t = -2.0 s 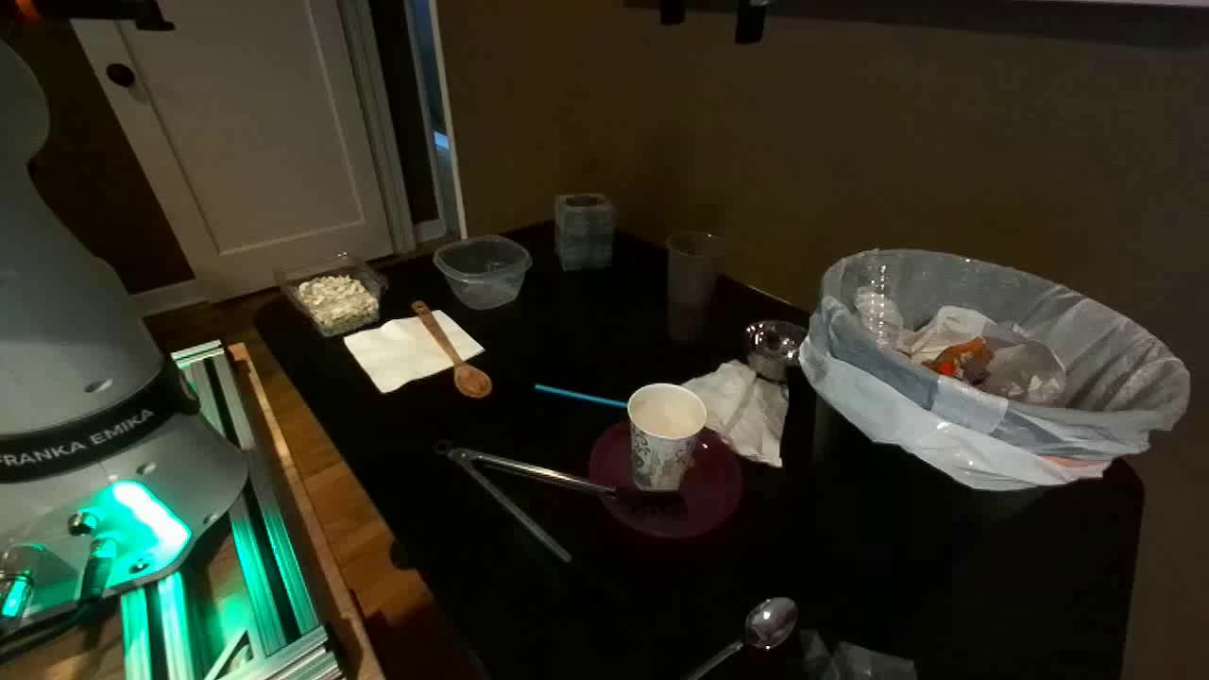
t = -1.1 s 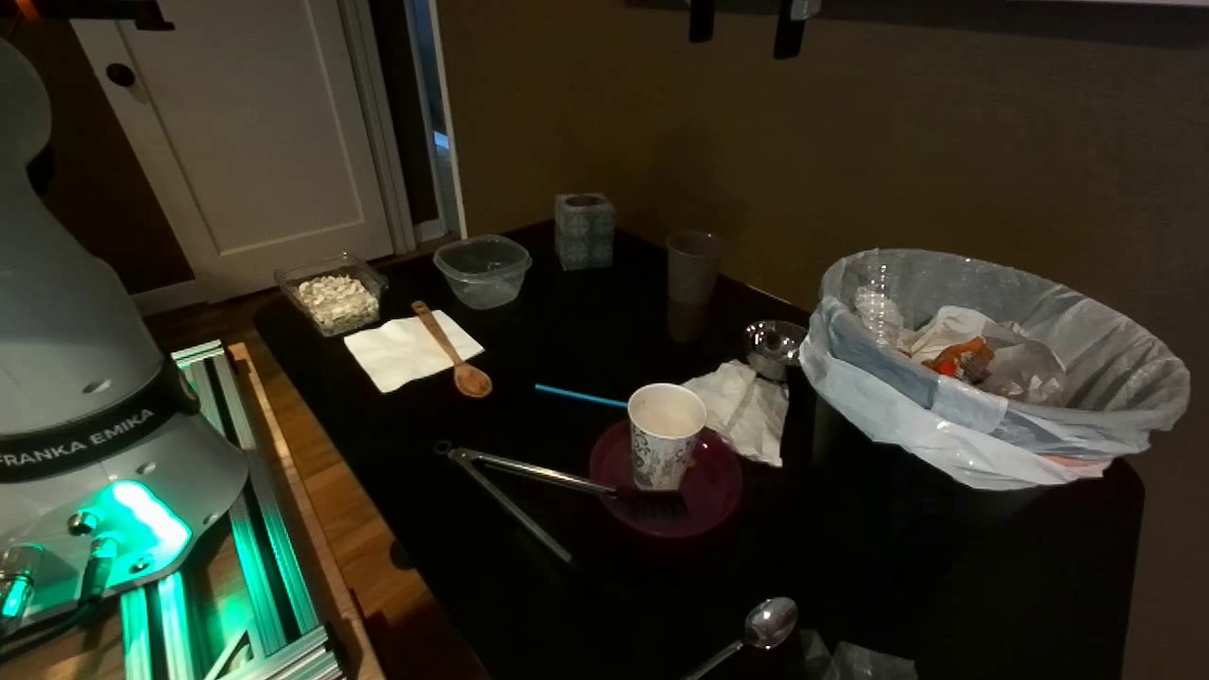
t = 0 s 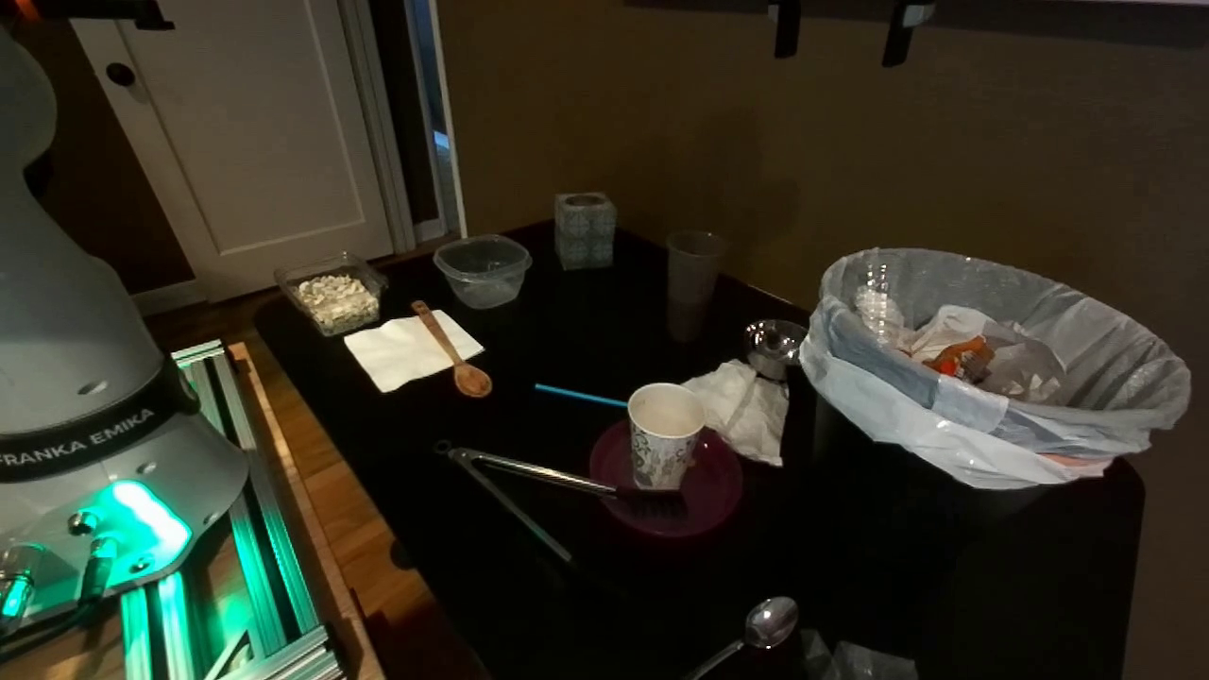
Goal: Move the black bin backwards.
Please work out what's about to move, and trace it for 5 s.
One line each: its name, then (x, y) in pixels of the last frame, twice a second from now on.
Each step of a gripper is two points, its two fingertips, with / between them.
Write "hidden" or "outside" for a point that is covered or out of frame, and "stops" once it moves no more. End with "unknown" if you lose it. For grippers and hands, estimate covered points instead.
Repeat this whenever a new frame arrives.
gripper: (894, 65)/(792, 59) (988, 99)/(876, 91) (939, 130)/(850, 111) (947, 127)/(857, 109) (982, 156)/(890, 158) (967, 213)/(879, 221) (858, 253)/(782, 241) (843, 247)/(770, 231) (886, 217)/(808, 208) (921, 251)/(843, 242) (917, 285)/(865, 275)

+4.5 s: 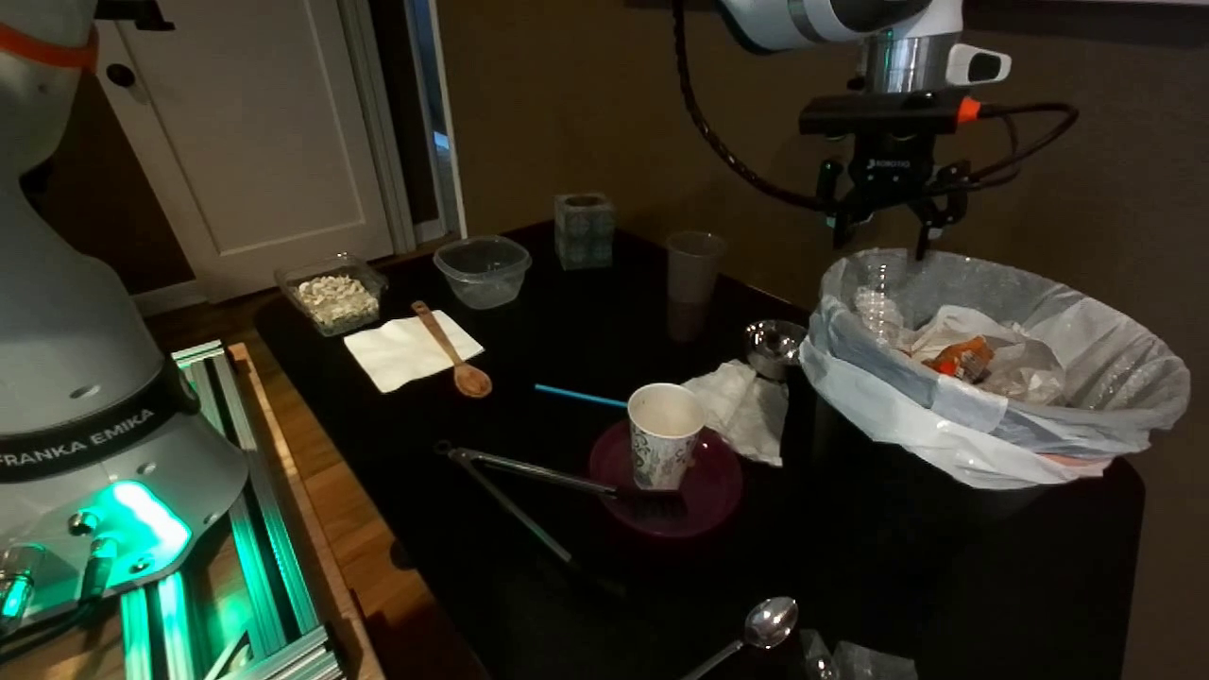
black bin with white liner: (980, 400) (999, 400) (1017, 399) (1038, 365) (1065, 305) (1069, 312) (1035, 329) (1009, 334) (994, 331) (981, 326) (967, 315)
gripper: (921, 255)/(843, 246) (917, 286)/(868, 276) (903, 286)/(895, 284) (916, 266)/(912, 265) (942, 206)/(936, 206) (944, 220)/(938, 220) (901, 254)/(896, 254) (874, 248)/(869, 248) (871, 248)/(866, 248) (868, 248)/(863, 248) (856, 238)/(852, 238)

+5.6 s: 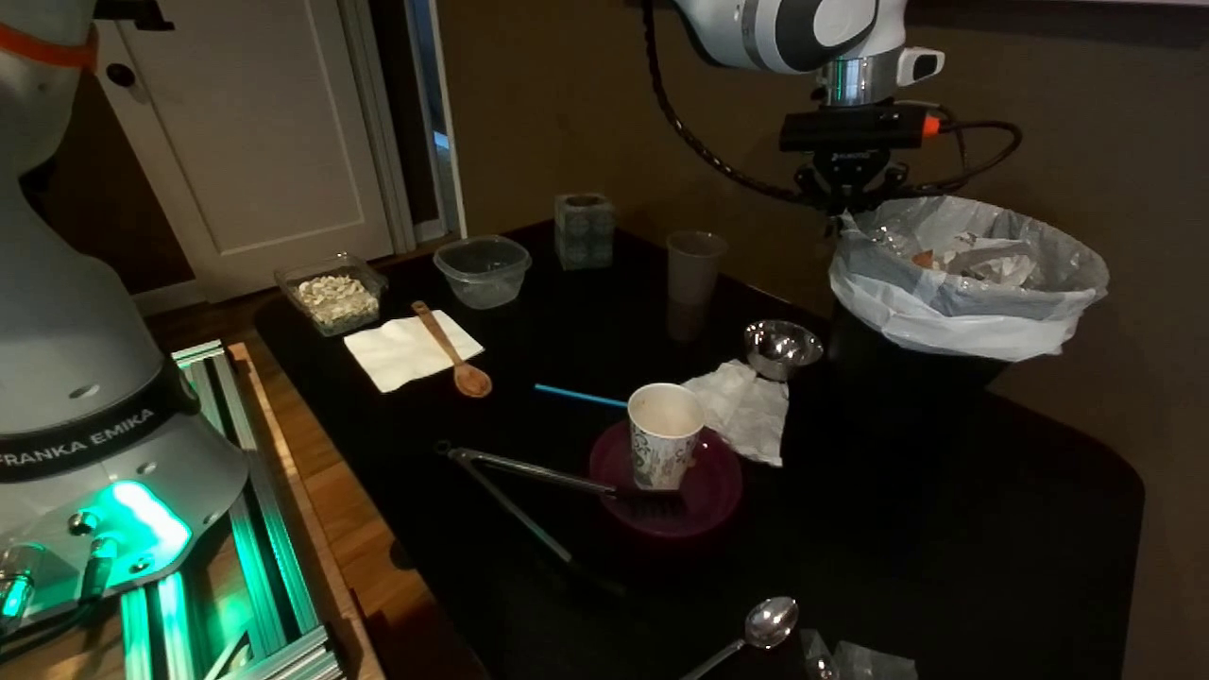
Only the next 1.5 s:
gripper: (848, 234)/(844, 234) (851, 235)/(843, 235) (889, 213)/(838, 214) (967, 131)/(873, 125)

